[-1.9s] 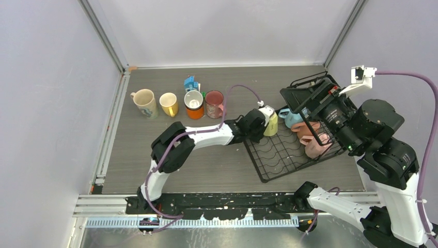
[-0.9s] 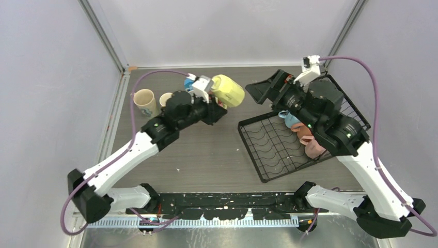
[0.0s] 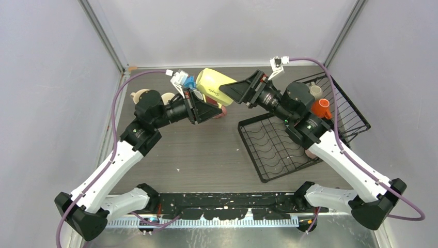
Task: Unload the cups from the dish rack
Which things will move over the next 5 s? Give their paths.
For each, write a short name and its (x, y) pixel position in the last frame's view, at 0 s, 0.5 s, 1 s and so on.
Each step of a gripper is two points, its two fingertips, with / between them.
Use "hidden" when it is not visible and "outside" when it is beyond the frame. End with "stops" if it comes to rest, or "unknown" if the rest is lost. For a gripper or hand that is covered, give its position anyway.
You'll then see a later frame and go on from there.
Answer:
pale yellow-green mug: (216, 87) (217, 84) (214, 90) (213, 99) (214, 108) (215, 118) (216, 123) (216, 124) (214, 124) stops
robot's left gripper: (219, 108)/(221, 109) (221, 106)/(222, 106) (216, 108)/(217, 109) (193, 112)/(205, 116) (177, 113)/(195, 117) (175, 115)/(195, 120) (178, 115)/(198, 121) (179, 116)/(199, 122) (179, 116)/(199, 122) (181, 116)/(201, 123) (186, 118)/(205, 124)
robot's right gripper: (221, 87)/(230, 90) (214, 87)/(217, 88) (207, 87)/(208, 87) (211, 90)/(214, 91) (210, 105)/(214, 106) (208, 118)/(211, 119) (207, 122)/(210, 123) (207, 123)/(210, 123) (201, 120)/(209, 120) (200, 119)/(210, 120) (199, 103)/(217, 105)

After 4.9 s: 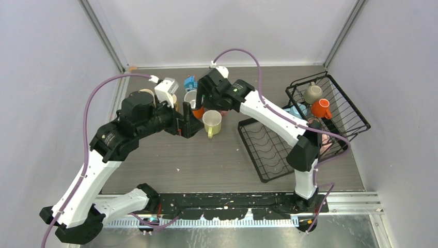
robot's left gripper: (185, 117)/(204, 124) (194, 119)/(212, 127) (204, 123)/(221, 131) (209, 125)/(226, 133) (209, 127)/(226, 135) (210, 128)/(226, 136) stops
robot's right gripper: (198, 105)/(216, 107) (209, 97)/(231, 100) (235, 89)/(258, 95) (281, 90)/(304, 102) (313, 96)/(335, 111) (318, 100)/(335, 112) (316, 100)/(334, 109) (314, 102)/(331, 110) (315, 105)/(329, 112) (317, 105)/(332, 112) (324, 99)/(338, 107)

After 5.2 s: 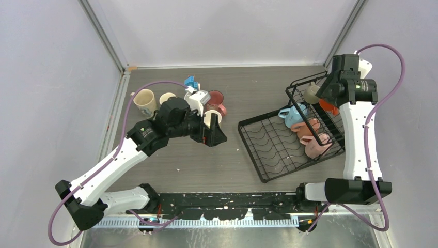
small orange cup: (328, 105) (322, 102) (283, 99) (258, 99) (233, 99) (228, 97) (225, 95) (226, 98) (219, 101) (215, 100) (213, 102)
robot's left gripper: (211, 131)/(227, 138) (218, 129)/(233, 134) (221, 126)/(235, 127) (225, 118)/(236, 115) (222, 104)/(229, 102) (225, 99)/(229, 98) (228, 96)/(230, 96) (230, 97)/(230, 97) (224, 101)/(225, 101) (222, 96)/(224, 96) (220, 101)/(221, 101)
robot's right gripper: (325, 97)/(340, 105) (318, 94)/(332, 103) (277, 93)/(291, 100) (239, 98)/(251, 104) (229, 94)/(240, 101) (224, 92)/(234, 100) (222, 90)/(230, 99) (221, 87)/(234, 101) (240, 85)/(257, 96) (259, 85)/(278, 96) (273, 88)/(294, 100)

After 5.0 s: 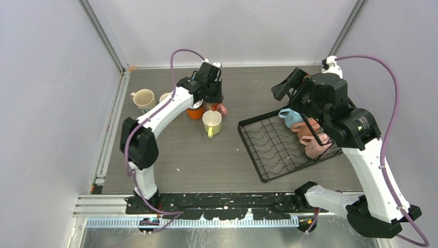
small orange cup: (213, 102) (213, 107) (211, 116) (211, 118) (212, 121) (212, 122) (213, 121) stops
robot's left gripper: (220, 101)/(221, 101) (219, 106)/(221, 107) (216, 116)/(218, 117) (217, 119)/(219, 119) (218, 120)/(219, 120) (218, 121)/(220, 121) (219, 116)/(223, 117) (219, 114)/(225, 115) (213, 103)/(232, 107) (209, 107)/(228, 112) (208, 113)/(225, 118)
robot's right gripper: (274, 89)/(294, 100) (277, 90)/(298, 101) (277, 91)/(298, 102) (276, 93)/(297, 104) (277, 94)/(298, 105) (277, 94)/(299, 105) (278, 94)/(299, 105) (276, 94)/(298, 104) (280, 91)/(303, 102) (305, 83)/(327, 96) (308, 85)/(330, 96)

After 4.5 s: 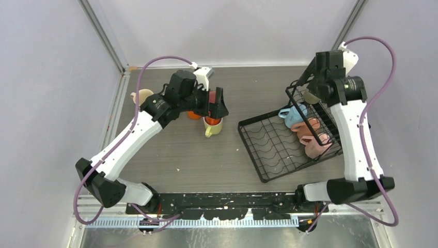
small grey-beige cup: (313, 93) (313, 93) (313, 93) (313, 94) (314, 93) (318, 89) (314, 85) (275, 81) (246, 81) (237, 80) (235, 81)
robot's left gripper: (209, 107)/(228, 112) (208, 113)/(225, 118) (207, 115)/(225, 121) (207, 116)/(224, 121) (207, 117)/(224, 122) (209, 115)/(226, 118) (209, 110)/(226, 112) (213, 102)/(227, 101) (224, 93)/(232, 91) (230, 89)/(234, 87) (232, 86)/(234, 84)
robot's right gripper: (306, 83)/(327, 96) (309, 85)/(330, 96) (307, 87)/(327, 98) (307, 90)/(324, 98) (308, 90)/(323, 97) (315, 84)/(331, 93) (315, 79)/(331, 89) (268, 76)/(281, 85) (242, 75)/(252, 85) (233, 75)/(241, 86) (231, 76)/(239, 87)

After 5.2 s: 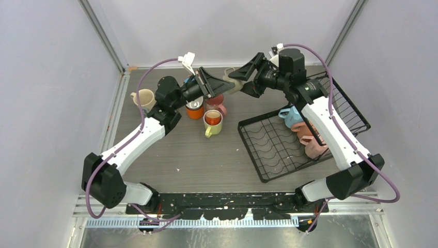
small grey-beige cup: (233, 81) (231, 81) hidden hidden hidden hidden (168, 99) stops
robot's left gripper: (232, 85)/(234, 84) (234, 83)/(234, 83) (232, 89)/(233, 89) (209, 89)/(209, 89) (181, 89)/(182, 88) (175, 94)/(175, 93) (174, 96)/(175, 95) (173, 97)/(174, 97) stops
robot's right gripper: (230, 76)/(237, 88) (228, 75)/(235, 87) (232, 79)/(244, 94) (251, 83)/(268, 94) (256, 87)/(274, 98) (257, 89)/(275, 99) stops

